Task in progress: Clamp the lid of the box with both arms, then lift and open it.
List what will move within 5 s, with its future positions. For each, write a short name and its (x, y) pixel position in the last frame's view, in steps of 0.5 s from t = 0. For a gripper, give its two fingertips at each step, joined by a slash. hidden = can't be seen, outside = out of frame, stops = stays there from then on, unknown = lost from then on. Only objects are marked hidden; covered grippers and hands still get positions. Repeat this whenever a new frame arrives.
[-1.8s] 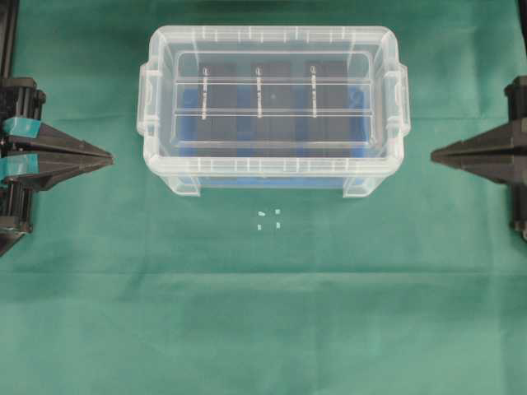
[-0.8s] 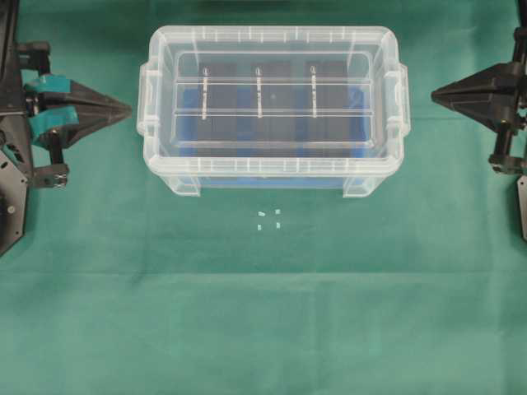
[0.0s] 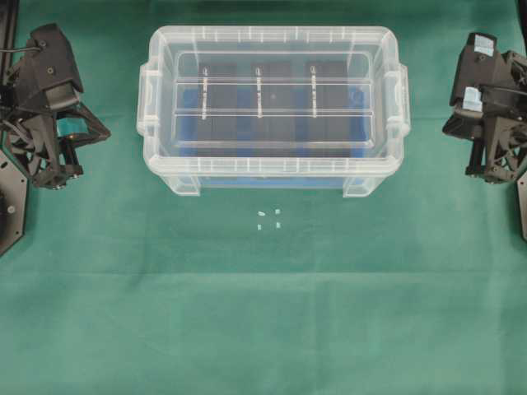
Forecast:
clear plastic box lid: (273, 98) (273, 98) (273, 98) (273, 98) (273, 98) (273, 97) (272, 96) (272, 90) (272, 83) (272, 90) (270, 139)
robot's left gripper: (106, 133)/(106, 134) (97, 124)/(97, 124) (98, 124)/(98, 125) (110, 120)/(111, 121) (136, 113)/(136, 114) (141, 111)/(141, 112) (140, 111)/(140, 112) (135, 108)/(135, 109) (132, 99)/(132, 100) (131, 105)/(131, 106) (125, 153)/(125, 154)
robot's right gripper: (448, 127)/(449, 125) (450, 112)/(451, 109) (445, 109)/(446, 107) (436, 109)/(436, 106) (408, 103)/(409, 100) (399, 100)/(400, 97) (399, 100)/(400, 97) (400, 93)/(401, 91) (406, 88)/(407, 85) (408, 93)/(408, 90) (406, 137)/(406, 134)

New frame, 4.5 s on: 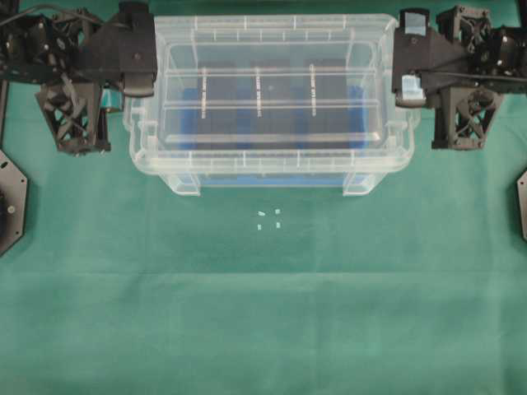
clear plastic box lid: (272, 91) (270, 139) (269, 188) (264, 232) (261, 276) (259, 292) (255, 306) (228, 313) (199, 320) (187, 323) (187, 323)
robot's left gripper: (130, 106)/(130, 107) (125, 154)/(125, 154) (124, 202)/(124, 203) (119, 237)/(119, 238) (118, 268)/(117, 269) (115, 283)/(115, 284) (124, 288)/(124, 289) (153, 293)/(153, 293) (155, 289)/(155, 289) (151, 285)/(151, 285) (136, 274)/(136, 274)
robot's right gripper: (407, 93)/(408, 90) (406, 137)/(406, 134) (408, 184)/(408, 181) (405, 234)/(405, 231) (403, 280)/(403, 277) (400, 292)/(400, 289) (387, 305)/(387, 303) (373, 301)/(373, 298) (372, 293)/(373, 290) (372, 291)/(373, 288) (381, 277)/(382, 274)

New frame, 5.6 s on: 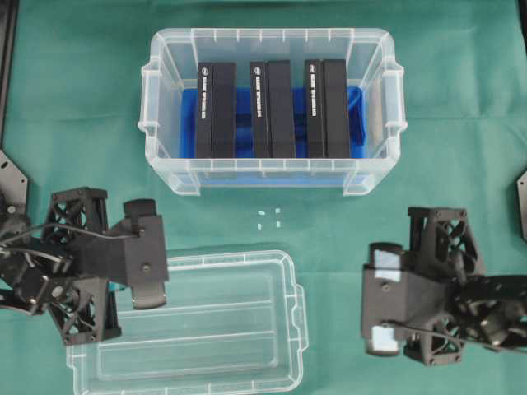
robot's left gripper: (133, 262)/(133, 263) (139, 229)/(139, 229) (156, 175)/(156, 176) (159, 130)/(159, 131) (116, 75)/(116, 75) (108, 65)/(108, 66) (116, 82)/(116, 83) (119, 92)/(119, 92) (120, 99)/(120, 99) (121, 108)/(121, 109) (121, 109)/(121, 110)
robot's right gripper: (380, 271)/(380, 267) (378, 233)/(378, 229) (398, 167)/(399, 163) (406, 101)/(408, 97) (420, 57)/(422, 53) (426, 49)/(428, 46) (412, 72)/(413, 68) (405, 84)/(406, 81) (404, 87)/(405, 83) (403, 94)/(404, 90) (402, 100)/(402, 97)

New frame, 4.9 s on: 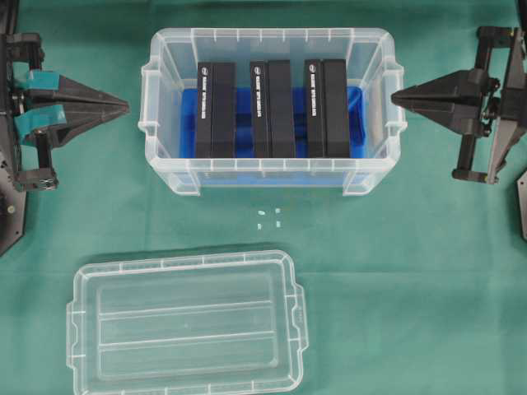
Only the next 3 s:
robot's left gripper: (121, 109)/(121, 110) (121, 109)/(121, 109) (121, 116)/(121, 117) (117, 118)/(117, 119) stops
robot's right gripper: (402, 100)/(402, 97) (402, 100)/(402, 97) (401, 107)/(401, 104) (400, 114)/(401, 111) stops

